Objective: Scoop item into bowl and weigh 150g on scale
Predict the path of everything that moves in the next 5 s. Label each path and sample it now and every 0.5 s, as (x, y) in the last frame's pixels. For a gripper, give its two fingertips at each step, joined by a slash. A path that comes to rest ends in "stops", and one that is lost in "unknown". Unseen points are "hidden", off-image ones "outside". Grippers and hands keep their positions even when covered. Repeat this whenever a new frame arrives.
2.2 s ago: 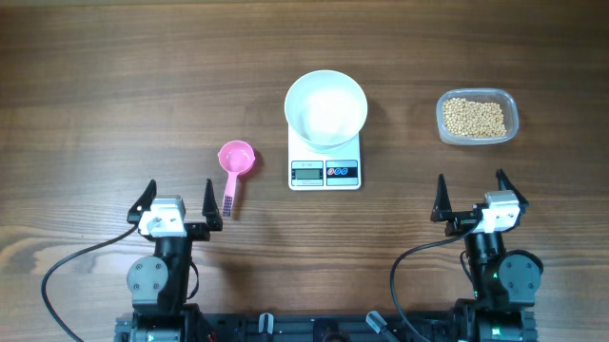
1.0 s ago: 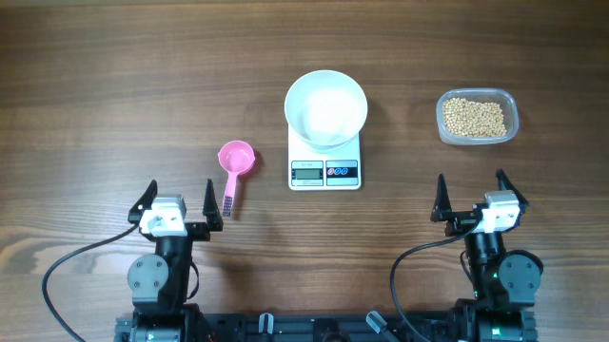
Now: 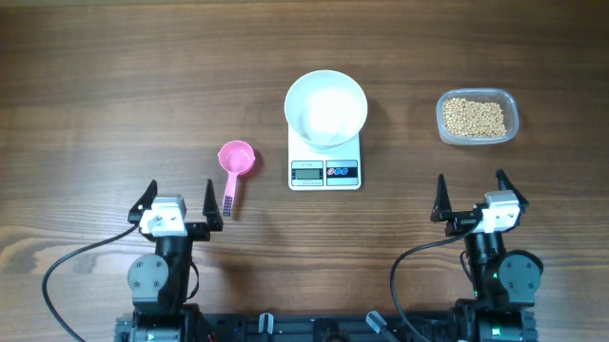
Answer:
robot's left gripper: (157, 181)/(209, 181) (157, 181)/(209, 181) (157, 181)/(209, 181) (157, 181)/(209, 181) (157, 181)/(209, 181) (157, 181)/(209, 181) (157, 181)/(209, 181) (211, 172)/(251, 200) (186, 199)/(229, 206) (188, 202)/(230, 180) (201, 199)/(240, 174)

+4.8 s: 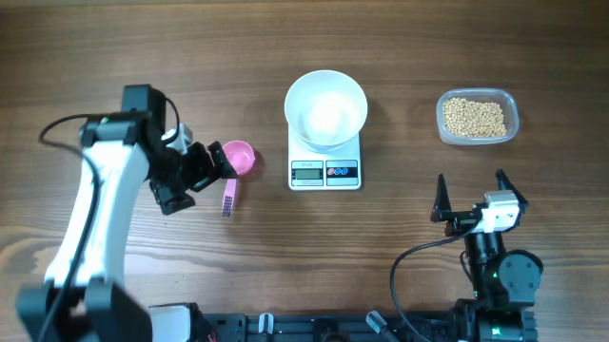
pink measuring scoop: (235, 168) (235, 168) (235, 168) (235, 168) (235, 168) (235, 168) (234, 169) (230, 168) (234, 156) (236, 142) (223, 145)
robot's left gripper: (197, 202)/(236, 175) (198, 192)/(236, 168) (213, 188)/(245, 172) (221, 191)/(247, 179) (229, 187)/(250, 177) (233, 189)/(250, 180) (238, 187)/(245, 182) (242, 181)/(244, 180) (255, 172)/(255, 171) (258, 150)/(258, 150) (248, 163)/(248, 163)
robot's right gripper: (442, 176)/(497, 171) (442, 176)/(497, 171) (442, 176)/(496, 171) (442, 176)/(497, 171) (442, 176)/(497, 171) (442, 176)/(496, 171) (442, 176)/(497, 171) (442, 176)/(497, 171) (442, 176)/(497, 171) (442, 176)/(497, 171) (423, 182)/(467, 171)

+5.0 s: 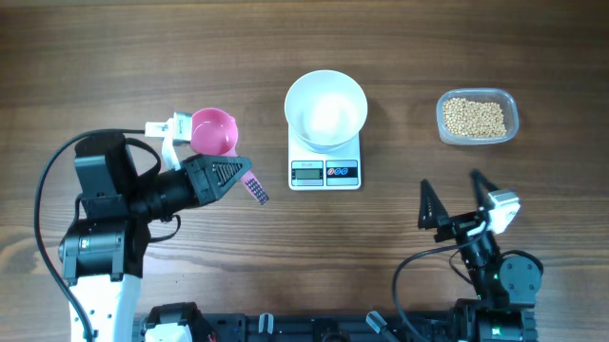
pink measuring scoop: (223, 145) (224, 150) (223, 151) (236, 133) (260, 118) (273, 106) (277, 99) stops
robot's left gripper: (248, 163)/(248, 163) (249, 167)/(249, 167) (249, 166)/(249, 166) (265, 146)/(265, 146) (298, 121)/(298, 121) (309, 108)/(309, 108) (307, 104)/(307, 103) (311, 106)/(311, 106) (312, 107)/(312, 107) (307, 106)/(307, 106) (306, 107)/(306, 106)
robot's right gripper: (423, 182)/(467, 171) (441, 198)/(446, 172) (424, 167)/(451, 161) (378, 155)/(386, 159) (328, 159)/(338, 170) (323, 131)/(332, 152) (318, 126)/(322, 142) (316, 117)/(318, 130) (314, 119)/(315, 125) stops

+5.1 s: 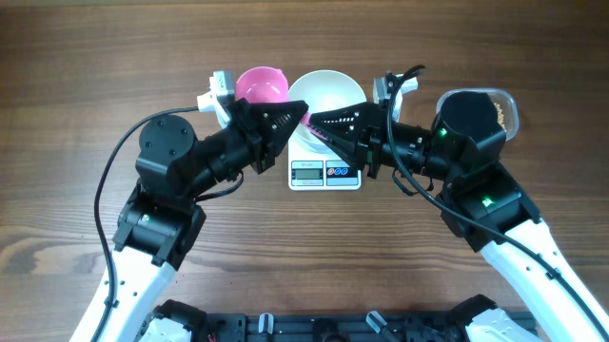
pink measuring scoop: (276, 100) (277, 101) (277, 101) (279, 105) (303, 110) (363, 120) (434, 134) (431, 136) (428, 113) (423, 121) (416, 115)
robot's left gripper: (306, 106)/(306, 106) (307, 108)/(307, 108) (307, 108)/(307, 108) (307, 114)/(308, 103) (296, 150)/(313, 120) (281, 177)/(311, 162) (269, 200)/(303, 183) (269, 196)/(288, 186) (265, 159)/(279, 154) (242, 162)/(259, 156) (266, 156)/(266, 156)
robot's right gripper: (313, 120)/(314, 126) (313, 121)/(314, 125) (313, 123)/(314, 125) (314, 126)/(314, 127) (324, 135)/(324, 135) (393, 129)/(393, 130) (435, 152)/(435, 152) (435, 152)/(436, 152) (435, 132)/(435, 132) (433, 135)/(434, 135) (423, 130)/(424, 131)

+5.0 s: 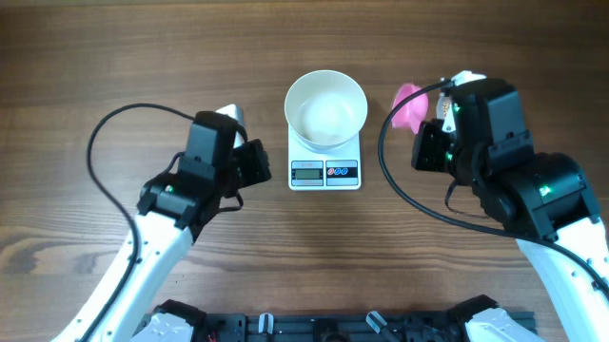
pink measuring scoop: (416, 115) (461, 97) (488, 100) (486, 104) (486, 103) (486, 101) (486, 101) (486, 102) (485, 102) stops
robot's left gripper: (266, 156)/(266, 156) (340, 165)/(340, 165) (327, 180)/(327, 180) (332, 176)/(332, 176) (333, 167)/(333, 167) (333, 170)/(333, 170) (332, 171)/(332, 171) (332, 171)/(332, 171) (332, 171)/(332, 171) (332, 172)/(332, 172) (327, 164)/(328, 164)
robot's right gripper: (423, 130)/(424, 131) (479, 109)/(480, 109) (495, 126)/(496, 126) (491, 124)/(491, 124) stops

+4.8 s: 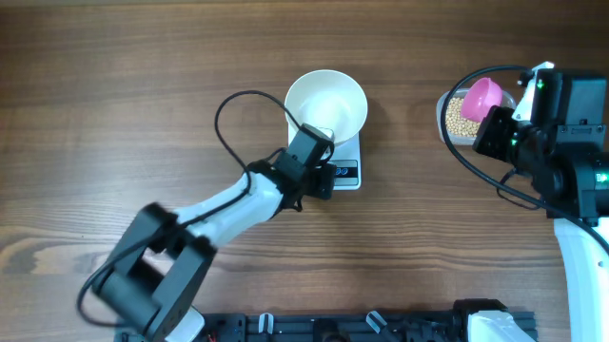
pink measuring scoop: (484, 105) (478, 105) (475, 106) (469, 107) (463, 106) (460, 103) (460, 104) (461, 105) (466, 95) (479, 87) (486, 82)
robot's left gripper: (326, 176)/(326, 176) (281, 148)/(305, 153) (162, 170)/(211, 153) (155, 172)/(203, 153) stops
robot's right gripper: (490, 124)/(490, 124) (484, 124)/(484, 125) (482, 125)/(483, 125) (484, 124)/(485, 124) (475, 123)/(476, 123) (471, 118)/(472, 118) (471, 118)/(471, 118) (471, 117)/(471, 118) (474, 104)/(474, 105) (490, 105)/(490, 105) (499, 99)/(500, 100)

